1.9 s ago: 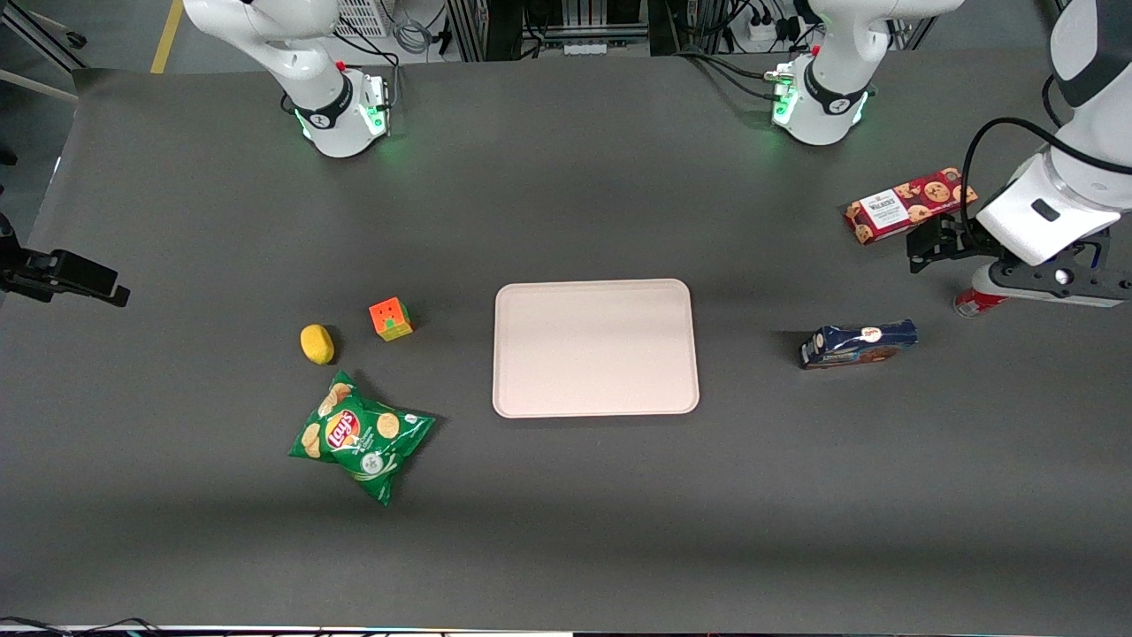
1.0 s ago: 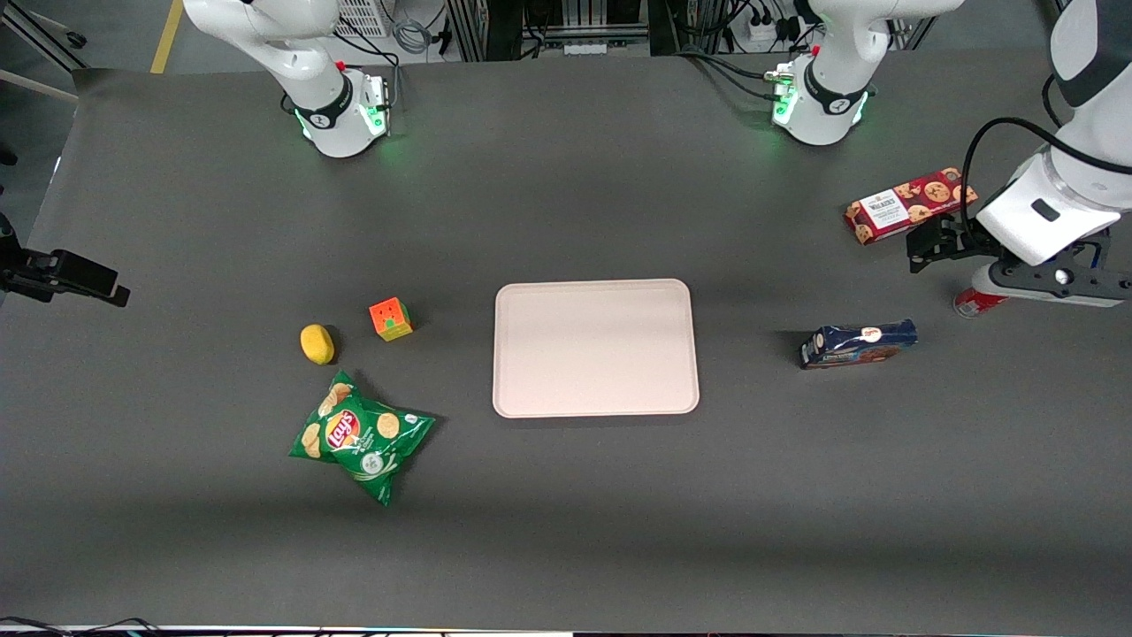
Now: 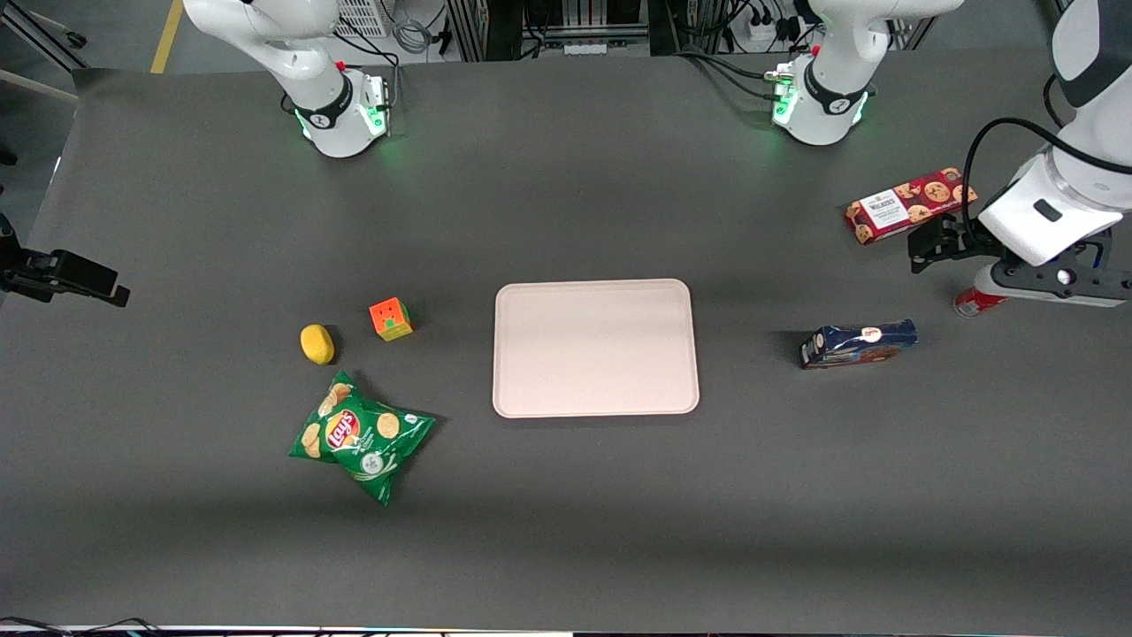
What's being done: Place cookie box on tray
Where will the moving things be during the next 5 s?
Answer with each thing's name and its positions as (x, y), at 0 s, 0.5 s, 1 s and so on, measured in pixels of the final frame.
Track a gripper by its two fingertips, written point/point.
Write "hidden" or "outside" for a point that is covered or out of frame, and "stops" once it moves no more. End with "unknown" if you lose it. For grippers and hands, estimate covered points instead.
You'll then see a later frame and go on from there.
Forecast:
blue cookie box: (858, 343) (858, 343) (858, 343) (858, 343) (858, 343) (858, 343) (858, 343) (858, 343) (858, 343) (860, 353) (876, 368)
right gripper: (994, 288)/(1058, 294) (985, 283)/(1047, 291) (961, 260)/(1012, 290) (954, 248)/(978, 292) (918, 260)/(928, 306) (883, 280)/(890, 323) (866, 303)/(873, 344) (858, 319)/(865, 357) (856, 329)/(863, 358) (859, 339)/(866, 364) (874, 352)/(881, 379)

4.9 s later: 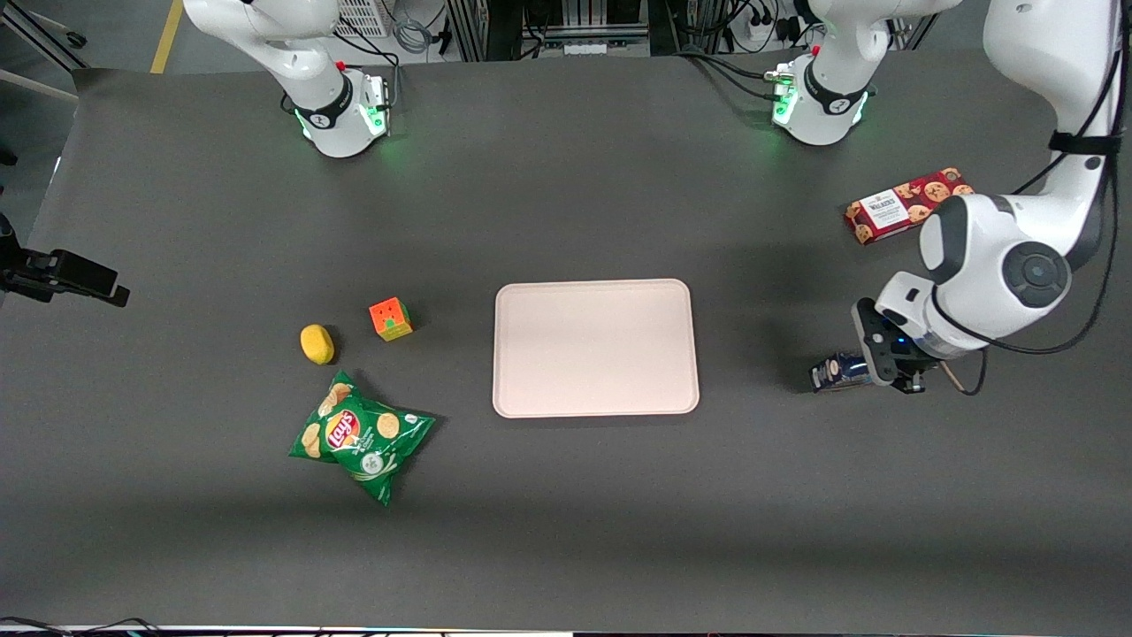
blue cookie box: (872, 366) (897, 377) (900, 344) (867, 330) (794, 307) (723, 290) (672, 295) (663, 318) (663, 330) stops
right gripper: (870, 350)/(877, 377) (895, 361)/(904, 389) (904, 326)/(916, 356) (873, 311)/(891, 337) (796, 293)/(823, 312) (717, 287)/(749, 295) (662, 302)/(692, 304) (651, 328)/(680, 328) (649, 343)/(677, 343) (648, 349)/(678, 349) (644, 350)/(685, 350)

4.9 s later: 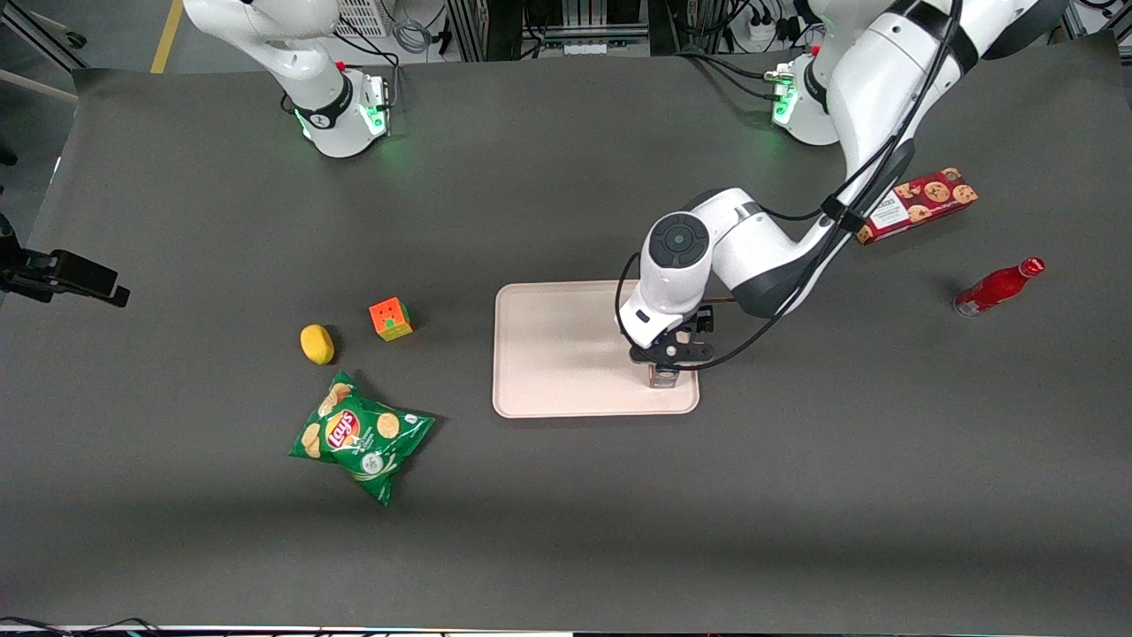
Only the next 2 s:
right gripper: (644, 350)/(685, 350) (642, 345)/(688, 347) (836, 311)/(893, 321) (989, 291)/(1052, 303) (1011, 293)/(1075, 305)

